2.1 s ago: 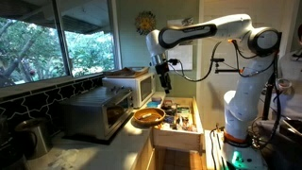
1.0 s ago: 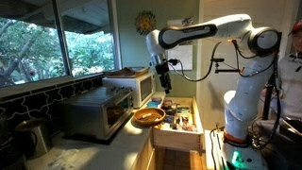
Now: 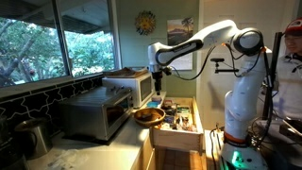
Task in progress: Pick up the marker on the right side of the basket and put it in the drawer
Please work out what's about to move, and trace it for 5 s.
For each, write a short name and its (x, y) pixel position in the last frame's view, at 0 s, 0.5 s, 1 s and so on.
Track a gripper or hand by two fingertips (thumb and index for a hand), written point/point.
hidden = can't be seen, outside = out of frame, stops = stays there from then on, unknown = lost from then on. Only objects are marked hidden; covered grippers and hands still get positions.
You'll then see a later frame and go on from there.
operator's hand: outside outside (262, 88)/(259, 92) (262, 88)/(259, 91) (263, 89)/(260, 92) (277, 94)/(274, 98) (280, 95)/(276, 99) (279, 97)/(275, 101) (278, 98)/(275, 103) stops
gripper: (160, 90)/(159, 95) (155, 90)/(154, 95) (150, 96)/(150, 101) (151, 98)/(151, 104) (153, 100)/(157, 105) (152, 101)/(156, 105) (148, 106)/(152, 110) (145, 108)/(148, 111) (146, 111)/(149, 114) (146, 113)/(148, 116) (144, 115)/(145, 117)

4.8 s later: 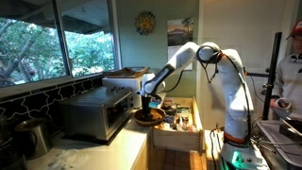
white marker with dark cap: (146, 116) (146, 116) (144, 109) (162, 104) (173, 102) (182, 101) (187, 99) (188, 97) stops
operator's hand: (277, 101)/(275, 106) (276, 97)/(274, 101) (272, 70)/(267, 72) (278, 79)/(273, 83) outside (262, 85)/(258, 89) (275, 85)/(271, 89) (260, 89)/(256, 93) outside outside (259, 90)/(255, 94)
gripper: (145, 114)/(146, 117) (144, 116)/(144, 117) (143, 108)/(144, 109) (164, 101)/(165, 102) (169, 101)/(169, 102) (186, 100)/(186, 102) (189, 97)/(189, 99) (189, 94)/(189, 96) (190, 95)/(190, 96) (192, 98)/(192, 99) (189, 94)/(189, 95)

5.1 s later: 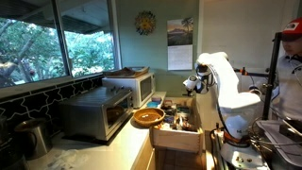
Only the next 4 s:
white marker with dark cap: (189, 96) (185, 101) (186, 104) (184, 106) (183, 107) stops
operator's hand: (259, 90)/(255, 94) (258, 90)/(254, 94) (255, 91)/(252, 95) (256, 91)/(252, 95) (261, 89)/(257, 93) (267, 88)/(263, 92) (271, 88)/(267, 92) (269, 85)/(265, 88) (266, 79)/(261, 81)
gripper: (188, 94)/(188, 95) (185, 100)/(185, 101) (186, 102)/(187, 103) (184, 99)/(185, 100) (183, 100)/(183, 101) (183, 102)/(183, 103) (183, 103)/(184, 104) (184, 103)/(184, 105) (182, 96)/(183, 101)

